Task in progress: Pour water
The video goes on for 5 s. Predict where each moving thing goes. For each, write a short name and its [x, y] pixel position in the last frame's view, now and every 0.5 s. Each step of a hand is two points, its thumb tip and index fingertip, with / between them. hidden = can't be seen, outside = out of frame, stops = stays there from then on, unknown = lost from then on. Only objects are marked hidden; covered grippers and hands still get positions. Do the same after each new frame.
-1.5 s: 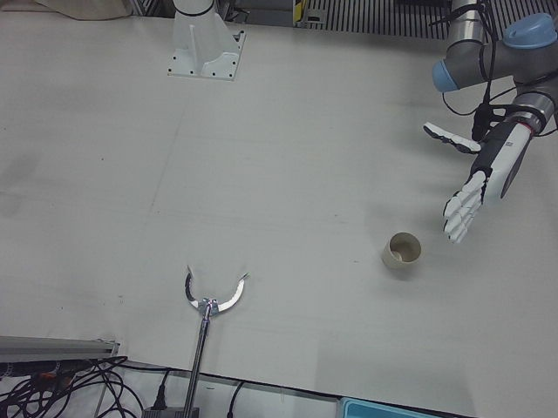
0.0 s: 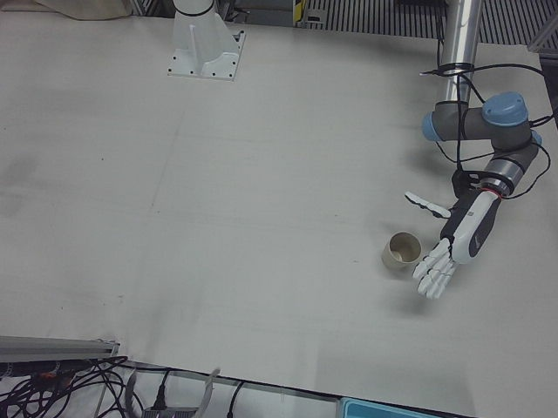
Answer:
white five-fingered robot hand: [405, 194]/[414, 276] [407, 201]/[419, 282] [406, 203]/[419, 284] [404, 205]/[418, 285] [401, 209]/[414, 290] [397, 214]/[409, 294] [394, 217]/[406, 298] [395, 217]/[403, 297] [392, 216]/[398, 294] [390, 216]/[392, 288] [388, 217]/[388, 276]

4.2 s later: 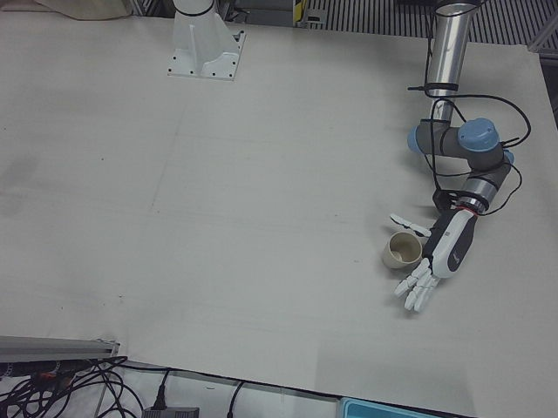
beige cup: [402, 250] [402, 250] [401, 249] [401, 249] [402, 248] [398, 248] [389, 246] [379, 244] stops
white five-fingered robot hand: [391, 216]/[396, 293] [389, 217]/[389, 283] [388, 218]/[389, 270] [387, 225]/[389, 265] [386, 235]/[390, 264] [383, 236]/[385, 264] [374, 234]/[375, 262] [364, 231]/[365, 261] stops

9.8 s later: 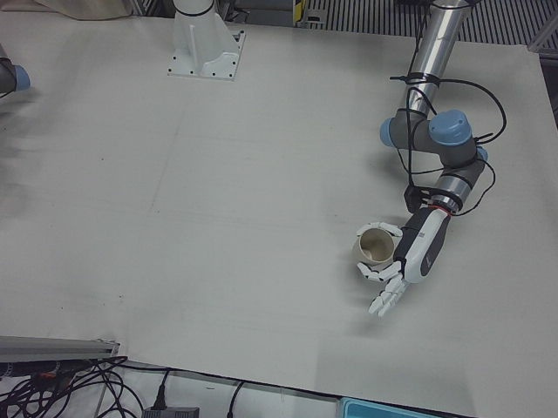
beige cup: [373, 246] [338, 243] [304, 240] [215, 202] [128, 165] [91, 158] [80, 161] [70, 164] [66, 164] [88, 173] [117, 185]
white five-fingered robot hand: [357, 233]/[358, 264] [326, 228]/[323, 260] [296, 222]/[287, 257] [215, 185]/[198, 219] [134, 151]/[110, 182] [99, 146]/[72, 176] [91, 151]/[59, 178] [83, 155]/[47, 181] [78, 155]/[43, 181] [97, 162]/[66, 192] [123, 171]/[97, 205]

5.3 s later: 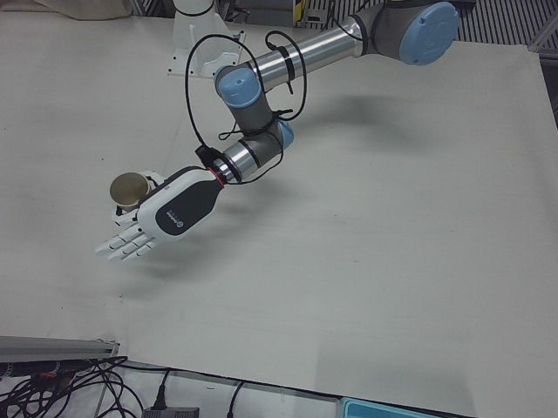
beige cup: [133, 192] [196, 213] [259, 234] [280, 240] [300, 244] [319, 249] [319, 251] stops
white five-fingered robot hand: [136, 176]/[113, 212] [197, 195]/[178, 232] [257, 215]/[243, 252] [278, 221]/[265, 257] [297, 226]/[285, 261] [315, 231]/[305, 265] [321, 229]/[314, 281] [326, 226]/[323, 296] [343, 225]/[345, 313] [382, 226]/[392, 328] [393, 224]/[406, 331]

